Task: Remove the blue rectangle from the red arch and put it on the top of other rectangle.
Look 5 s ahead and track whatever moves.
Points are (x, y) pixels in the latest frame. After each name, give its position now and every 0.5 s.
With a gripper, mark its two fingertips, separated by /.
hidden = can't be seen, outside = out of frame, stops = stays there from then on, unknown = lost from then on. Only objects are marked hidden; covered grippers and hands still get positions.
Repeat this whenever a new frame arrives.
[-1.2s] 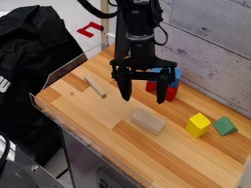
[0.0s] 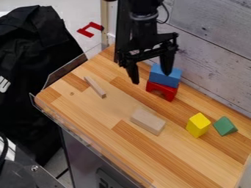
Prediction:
blue rectangular block: (166, 76) (166, 76) (166, 76) (166, 76) (166, 76) (166, 76) (166, 76) (166, 76) (166, 76) (163, 77) (157, 81)
black robot gripper: (136, 83)/(167, 75) (141, 80)/(168, 70) (146, 77)/(170, 66) (152, 73)/(170, 58) (157, 72)/(170, 54) (160, 76)/(172, 58) (161, 77)/(171, 62) (161, 78)/(169, 65) (160, 78)/(167, 68) (156, 78)/(164, 68) (150, 82)/(161, 72)

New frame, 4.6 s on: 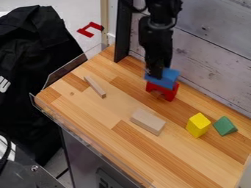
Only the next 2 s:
blue rectangular block: (162, 77) (155, 82) (148, 96) (146, 101) (148, 106)
black robot gripper: (156, 78)/(164, 68) (148, 83)/(160, 73) (140, 96)/(153, 86) (138, 102)/(151, 92) (139, 107)/(153, 97)

